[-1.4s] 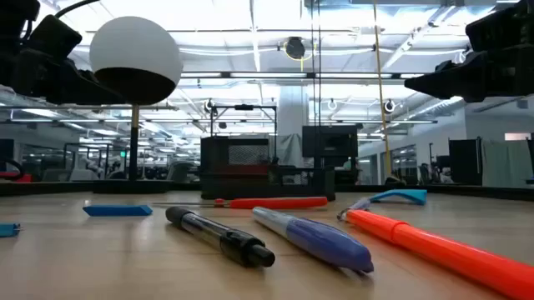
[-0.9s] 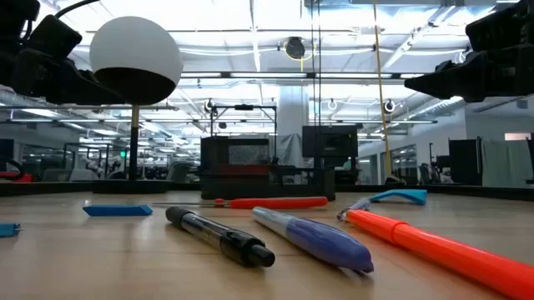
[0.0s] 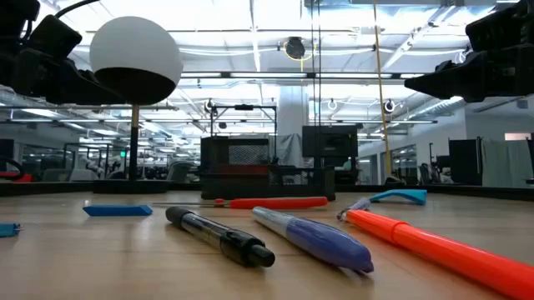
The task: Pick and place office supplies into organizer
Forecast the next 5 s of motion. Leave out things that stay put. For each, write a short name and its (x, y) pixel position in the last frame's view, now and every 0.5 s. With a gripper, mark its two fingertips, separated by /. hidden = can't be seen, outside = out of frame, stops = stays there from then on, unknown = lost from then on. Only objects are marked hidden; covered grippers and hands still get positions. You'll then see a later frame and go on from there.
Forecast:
robot's left gripper: (126, 101)/(119, 100) (126, 101)/(119, 100) (126, 101)/(119, 100) (126, 101)/(119, 100) (126, 101)/(119, 100) (126, 101)/(119, 100) (128, 96)/(121, 99) (133, 41)/(128, 21) (130, 25)/(123, 1) (130, 23)/outside (129, 20)/outside
robot's right gripper: (418, 93)/(408, 94) (418, 94)/(408, 94) (418, 93)/(408, 94) (418, 93)/(408, 94) (415, 74)/(408, 90) (406, 60)/(403, 81) (407, 55)/(405, 75) (409, 35)/(403, 55) outside outside outside

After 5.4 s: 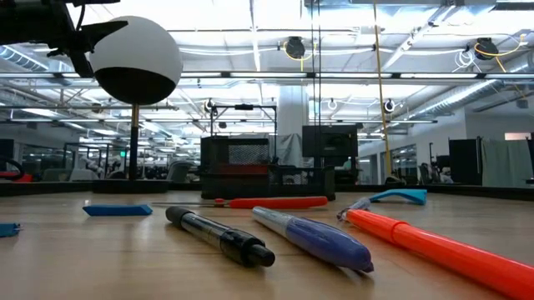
lavender pen: (355, 208) (355, 208) (355, 208) (355, 208) (355, 208) (355, 208) (355, 208) (356, 209) (363, 208) (334, 139) (273, 60)
robot's left gripper: (129, 22)/outside (130, 28)/(123, 6) (130, 29)/(124, 7) (130, 29)/(124, 7) (130, 29)/(124, 7) (130, 29)/(124, 7) (130, 29)/(124, 7) (131, 34)/(126, 12) (132, 36)/(127, 14) (132, 40)/(128, 18) (132, 31)/(126, 8)
robot's right gripper: outside (344, 10)/(325, 19) (340, 59)/(315, 62) (385, 116)/(350, 118) (361, 119)/(326, 120) (366, 180)/(331, 180) (394, 230)/(359, 227) (385, 228)/(377, 227) (383, 216)/(379, 216) (352, 145)/(349, 146) (248, 40)/(248, 42)

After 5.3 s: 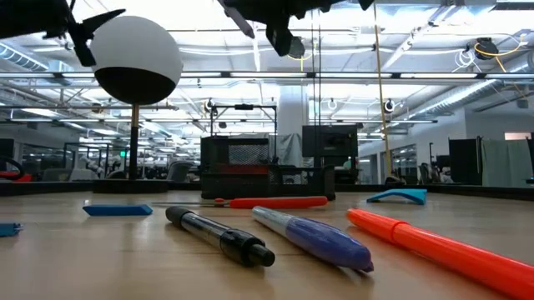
robot's left gripper: (128, 8)/outside outside outside outside outside outside outside outside outside outside outside
robot's right gripper: (225, 5)/(225, 8) outside outside outside outside outside outside outside outside outside outside

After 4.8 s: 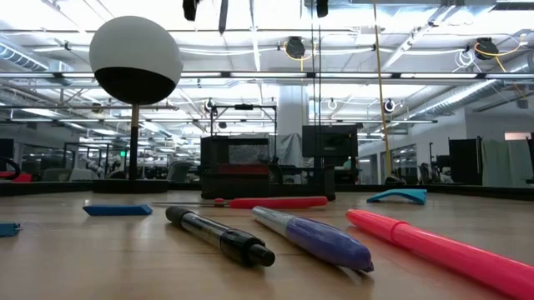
lavender pen: (224, 2) (240, 22) (237, 52) (242, 79) (248, 102) (251, 118) (250, 145) (249, 160) stops
robot's left gripper: outside (254, 5)/(255, 2) (250, 36)/(250, 33) (250, 66)/(251, 63) (262, 93)/(263, 90) (263, 104)/(264, 102) (262, 110)/(267, 98) (264, 62)/(263, 43) (235, 7)/outside outside outside

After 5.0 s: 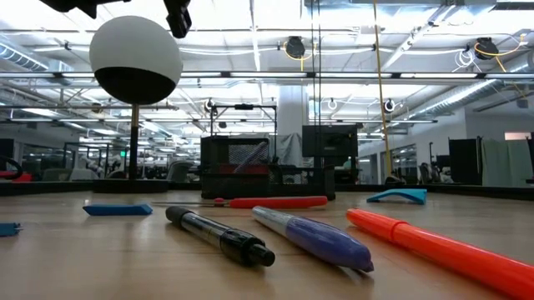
robot's right gripper: outside outside outside outside outside outside outside (481, 41)/(354, 45) (485, 134)/(365, 124) (427, 208)/(324, 198) (461, 219)/(358, 219)

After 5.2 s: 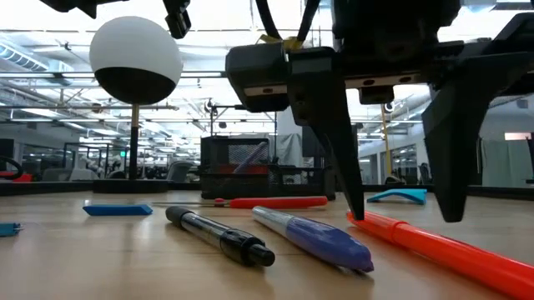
neon orange highlighter: (451, 254) (446, 255) (436, 255) (434, 220) (310, 72) (256, 18) (167, 142) hidden hidden hidden hidden
robot's right gripper: (446, 220)/(364, 219) (429, 258)/(376, 257) (419, 263)/(406, 263) (411, 222)/(400, 222) (342, 99)/(336, 100) (246, 11)/(244, 14) outside outside (263, 64)/(263, 64) (264, 56)/(264, 56) (257, 54)/(257, 54)

